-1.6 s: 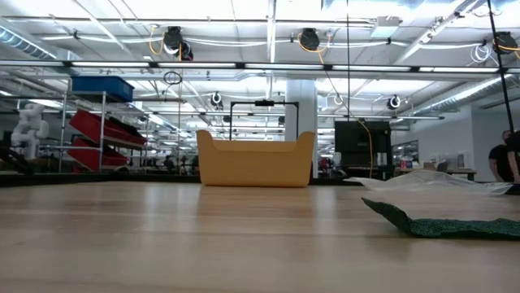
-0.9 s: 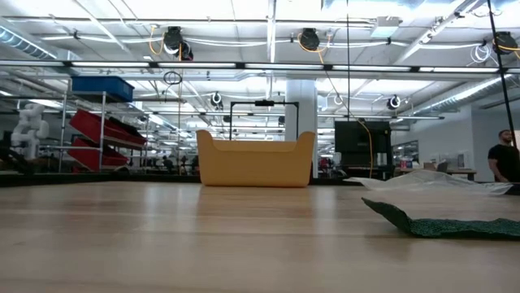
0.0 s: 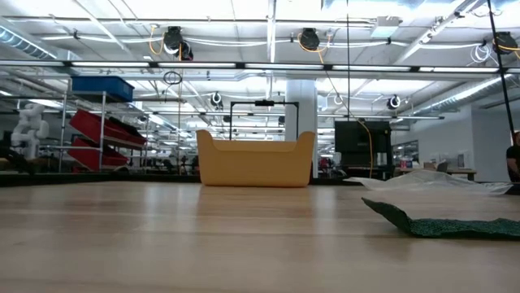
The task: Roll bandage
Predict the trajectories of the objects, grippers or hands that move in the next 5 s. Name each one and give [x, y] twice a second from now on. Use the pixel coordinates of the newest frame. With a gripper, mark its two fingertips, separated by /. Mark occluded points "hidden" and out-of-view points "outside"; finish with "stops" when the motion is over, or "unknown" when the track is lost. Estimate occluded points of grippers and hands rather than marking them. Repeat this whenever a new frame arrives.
robot's right gripper: outside outside outside outside outside outside outside outside outside [362, 25]/[363, 26] [349, 105]/[347, 105]

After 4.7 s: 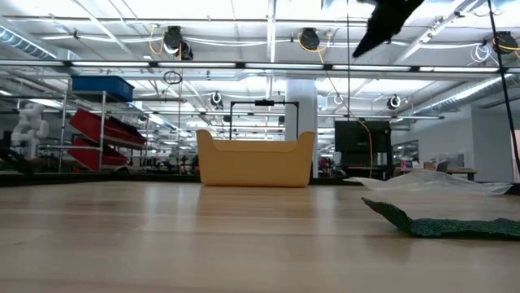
red bandage roll: hidden hidden hidden [227, 31] [205, 119] [189, 164] [185, 171] [184, 174] stops
robot's left gripper: outside outside outside [223, 3]/[226, 3] [197, 122]/[200, 124] [179, 162]/[183, 165] [174, 159]/[183, 167] [166, 98]/[173, 100] outside outside outside
robot's right gripper: [351, 62]/[352, 62] [349, 133]/[346, 135] [355, 178]/[351, 179] [351, 176]/[348, 178] [351, 161]/[349, 164] [346, 128]/[344, 132] [357, 126]/[354, 131] [367, 127]/[364, 133] [380, 154]/[378, 156] [398, 161]/[397, 159] [416, 183]/[417, 181]

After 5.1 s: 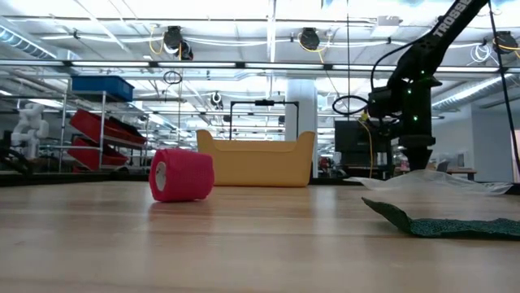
clear plastic bag: [428, 183] [428, 183] [428, 183] [426, 184] [426, 184] [427, 184] [421, 183] [413, 183] [406, 183] [380, 183] [349, 179]
robot's right gripper: [415, 184]/[417, 181] [397, 183]/[399, 180] [394, 189]/[396, 187] [389, 196]/[391, 194] [375, 165]/[377, 164] [406, 178]/[407, 175] [417, 193]/[422, 192] [417, 190]/[423, 193] [418, 190]/[422, 193] [418, 192]/[419, 192] [409, 185]/[409, 185]

